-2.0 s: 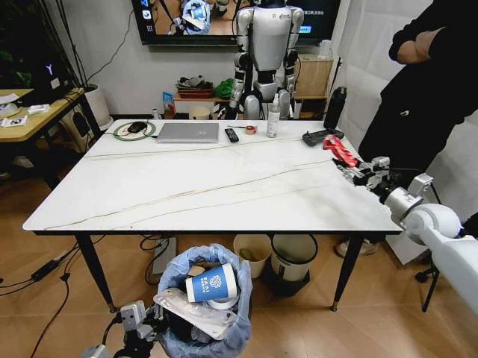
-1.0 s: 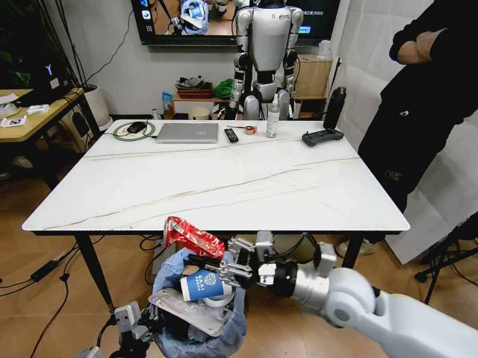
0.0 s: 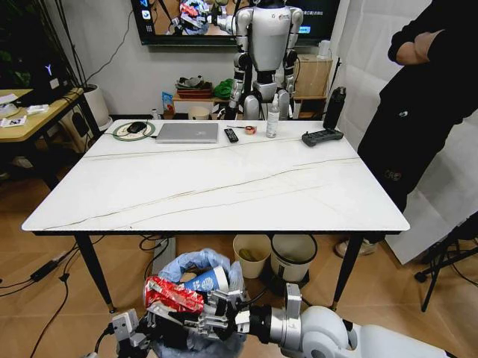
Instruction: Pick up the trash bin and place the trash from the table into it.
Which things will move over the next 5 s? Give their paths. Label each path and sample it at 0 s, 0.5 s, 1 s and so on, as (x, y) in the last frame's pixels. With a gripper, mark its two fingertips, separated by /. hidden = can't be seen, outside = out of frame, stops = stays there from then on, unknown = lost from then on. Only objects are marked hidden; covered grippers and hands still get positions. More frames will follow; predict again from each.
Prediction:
trash bin with blue liner: (197, 309) (190, 318) (190, 316) (190, 315) (190, 315) (190, 315) (189, 314) (189, 314) (190, 313) stops
robot's left gripper: (161, 300)/(161, 300) (153, 312)/(154, 312) (151, 308)/(151, 308) (152, 308)/(152, 308) (152, 308)/(152, 308) (152, 308)/(152, 308) (151, 307)/(152, 307) (151, 307)/(151, 307) (152, 307)/(153, 307) (156, 304)/(156, 304) (161, 302)/(161, 302)
robot's right gripper: (184, 297)/(177, 312) (179, 304)/(171, 318) (183, 301)/(175, 316) (186, 295)/(178, 310) (185, 295)/(175, 311) (190, 295)/(181, 310) (190, 298)/(180, 313) (196, 292)/(179, 321) (213, 247)/(190, 273) (292, 205)/(272, 217) (356, 241)/(330, 246)

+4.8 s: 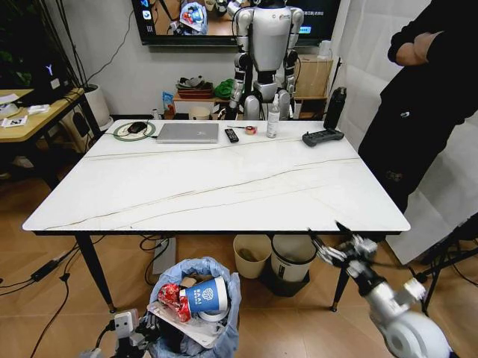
crushed red can: (174, 301) (172, 304) (171, 307) (169, 308) (168, 306) (168, 310) (173, 318) (171, 318) (169, 317) stops
trash bin with blue liner: (194, 314) (191, 316) (188, 318) (186, 318) (185, 317) (185, 319) (190, 324) (187, 324) (184, 323) stops
robot's left gripper: (159, 302)/(159, 302) (164, 306)/(164, 306) (156, 310)/(156, 310) (153, 308)/(153, 308) (152, 306)/(152, 306) (152, 308)/(152, 308) (157, 318)/(157, 318) (155, 320)/(155, 320) (152, 318)/(153, 318) stops
robot's right gripper: (336, 225)/(313, 232) (366, 249)/(339, 251) stops

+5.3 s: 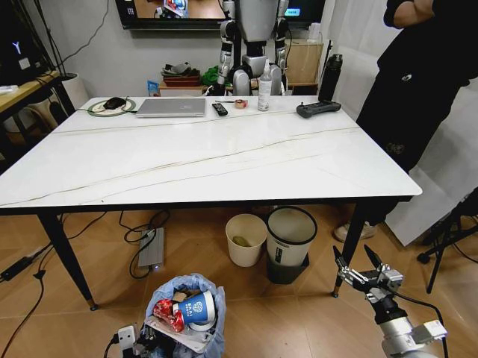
crushed red can: (168, 315) (168, 315) (168, 316) (168, 315) (167, 315) (161, 310) (155, 306) (154, 298) (154, 299) stops
trash bin with blue liner: (184, 321) (183, 321) (183, 321) (183, 321) (182, 320) (177, 318) (171, 316) (168, 312) stops
robot's left gripper: (153, 316)/(153, 316) (152, 317)/(153, 317) (153, 318)/(153, 318) (152, 318)/(152, 318) (152, 317)/(152, 317) (151, 317)/(151, 317) (143, 315)/(143, 315) (139, 304)/(139, 304) (140, 306)/(140, 306) stops

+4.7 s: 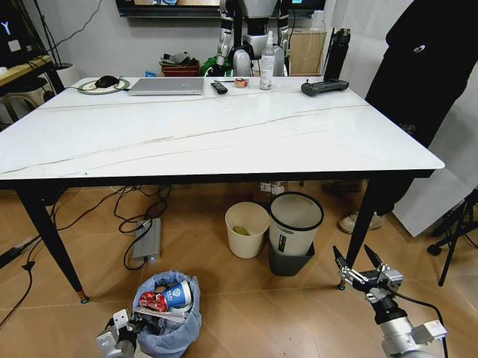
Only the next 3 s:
robot's left gripper: (139, 309)/(139, 309) (135, 312)/(141, 308) (127, 320)/(145, 310) (119, 330)/(146, 319) (101, 307)/(134, 300) (93, 271)/(130, 267) (92, 267)/(130, 264)

